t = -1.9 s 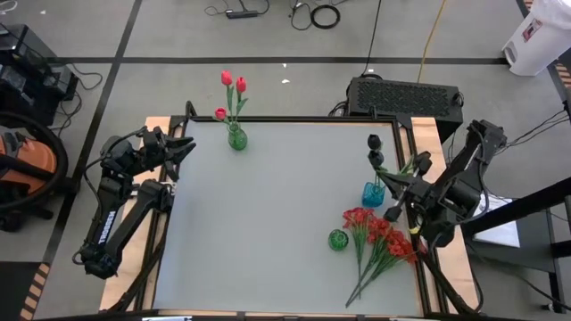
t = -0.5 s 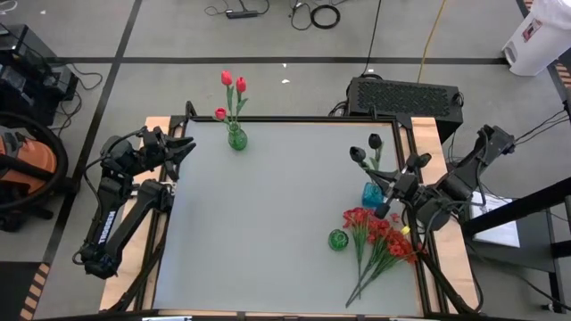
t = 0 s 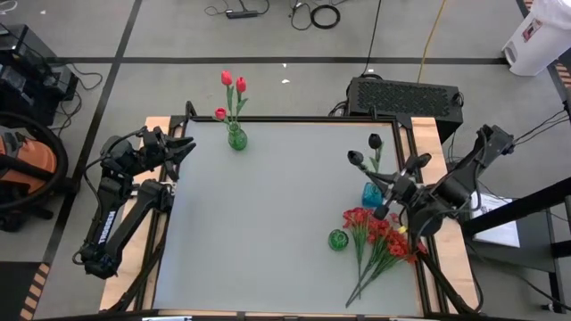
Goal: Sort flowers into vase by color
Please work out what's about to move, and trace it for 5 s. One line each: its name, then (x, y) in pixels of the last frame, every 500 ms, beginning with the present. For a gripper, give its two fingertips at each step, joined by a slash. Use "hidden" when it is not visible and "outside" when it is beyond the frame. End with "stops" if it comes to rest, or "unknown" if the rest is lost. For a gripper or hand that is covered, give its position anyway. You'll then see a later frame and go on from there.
black tulip: (361, 165) (360, 167) (368, 176) stops
robot's right gripper: (367, 173)/(367, 173) (366, 175)/(366, 174) (364, 178)/(369, 169) (361, 180)/(370, 166) (367, 186)/(374, 171) (375, 212)/(376, 194) (391, 257)/(382, 239) (392, 274)/(381, 258) (388, 288)/(377, 274) (384, 290)/(374, 277) (385, 282)/(376, 269)

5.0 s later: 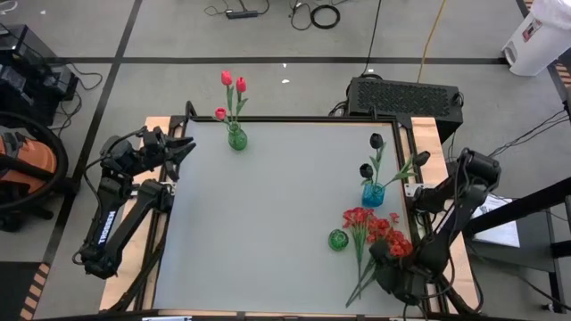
red carnation bunch: (391, 258) (391, 258) (391, 258) (392, 258) (392, 259) (392, 261) (391, 263) (390, 265) (388, 264) (378, 261) (370, 258)
robot's left gripper: (193, 139)/(195, 144) (193, 139)/(195, 144) (193, 139)/(195, 144) (193, 139)/(195, 144) (193, 139)/(195, 144) (193, 139)/(195, 144) (193, 139)/(195, 144) (193, 139)/(195, 144) (193, 139)/(195, 144) (193, 139)/(195, 144) (198, 157)/(197, 163)
robot's right gripper: (385, 282)/(376, 269) (383, 277)/(376, 265) (383, 276)/(378, 267) (384, 275)/(382, 271) (387, 273)/(387, 273) (387, 275)/(387, 275) (381, 279)/(381, 279) (381, 273)/(381, 273) (379, 273)/(379, 273) (363, 269)/(363, 269) (353, 264)/(353, 264)

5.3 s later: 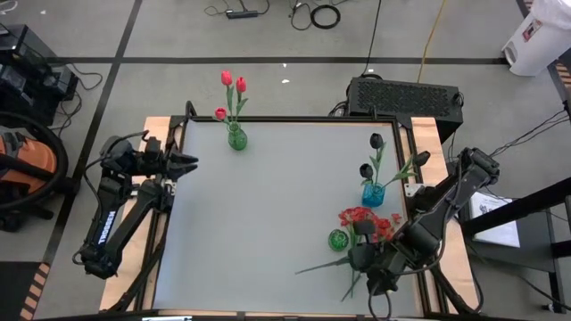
red carnation bunch: (365, 257) (365, 255) (365, 254) (365, 254) (366, 256) (368, 258) (367, 257) (363, 254) (353, 251) (346, 247) (346, 247)
robot's left gripper: (198, 160)/(196, 166) (198, 151)/(196, 158) (236, 154)/(233, 161) (260, 182)/(258, 190) (285, 205)/(283, 213) (305, 227)/(303, 235) (312, 237)/(310, 245) (315, 242)/(312, 250) (315, 242)/(312, 250) (316, 238)/(314, 246) (305, 237)/(304, 245)
robot's right gripper: (351, 261)/(351, 261) (350, 260)/(350, 260) (351, 259)/(351, 259) (352, 258)/(352, 258) (354, 260)/(354, 260) (357, 260)/(357, 260) (358, 259)/(358, 259) (353, 254)/(353, 254) (340, 249)/(340, 249) (332, 247)/(332, 247) (331, 246)/(331, 246)

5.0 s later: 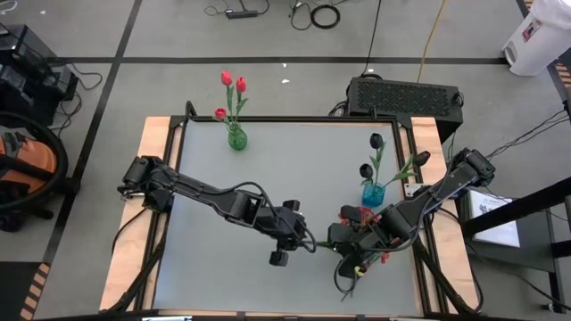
red carnation bunch: (346, 247) (346, 247) (346, 246) (346, 244) (347, 242) (347, 236) (346, 226) (344, 203) (346, 218) (348, 235) (351, 236)
robot's left gripper: (305, 237)/(304, 245) (303, 235)/(302, 243) (303, 239)/(303, 239) (301, 244)/(301, 244) (302, 237)/(302, 237) (297, 236)/(297, 236) (286, 226)/(286, 226) (274, 196)/(274, 196) (288, 215)/(288, 215) (291, 223)/(291, 223) (303, 220)/(303, 220)
robot's right gripper: (331, 246)/(331, 246) (331, 246)/(331, 246) (331, 246)/(331, 246) (332, 249)/(332, 244) (333, 242)/(333, 233) (347, 244)/(348, 234) (368, 252)/(369, 242) (387, 258)/(389, 247) (373, 266)/(376, 257) (352, 234)/(356, 226) (345, 225)/(350, 217)

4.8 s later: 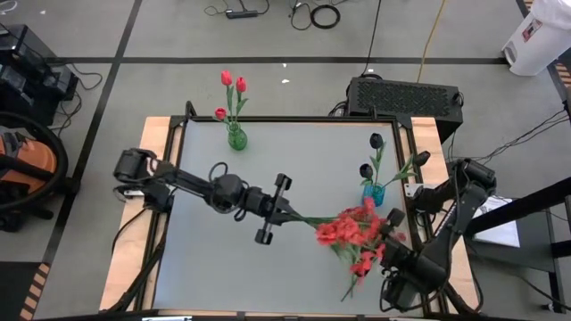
red carnation bunch: (347, 233) (357, 240) (365, 238) (363, 242) (362, 243) (357, 247) (359, 257) (370, 267) (373, 261) (386, 247) (400, 242)
robot's left gripper: (302, 221)/(302, 221) (318, 226)/(318, 226) (327, 222)/(327, 222) (327, 224)/(327, 224) (327, 226)/(326, 226) (327, 226)/(327, 227) (330, 229)/(329, 230) (327, 234)/(323, 241) (317, 219)/(314, 227) (312, 219)/(309, 228) (312, 216)/(309, 225)
robot's right gripper: (346, 226)/(352, 218) (341, 223)/(346, 215) (335, 228)/(343, 217) (327, 229)/(338, 217) (322, 224)/(333, 212) (326, 220)/(328, 217) (331, 224)/(331, 224) (341, 233)/(341, 233) (341, 245)/(341, 245) (360, 219)/(360, 219) (371, 230)/(371, 230)

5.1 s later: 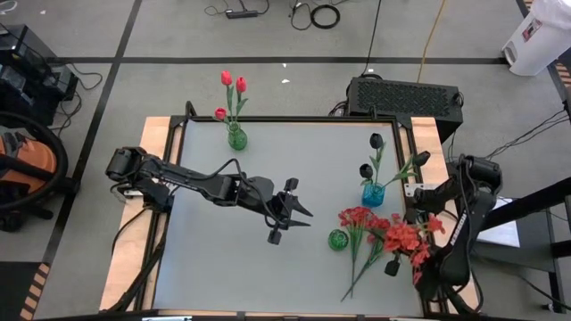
red carnation bunch: (402, 242) (394, 232) (376, 232) (374, 230) (367, 226) (369, 223) (370, 221) (372, 220) (371, 221) (364, 227) (347, 226)
robot's right gripper: (370, 229)/(370, 229) (365, 226)/(365, 225) (356, 228)/(356, 228) (352, 233)/(352, 233) (348, 228)/(348, 228) (352, 226)/(352, 226) (354, 228)/(354, 228) (355, 227)/(355, 227) (355, 232)/(355, 231) (349, 240)/(349, 238) (347, 247)/(349, 235)

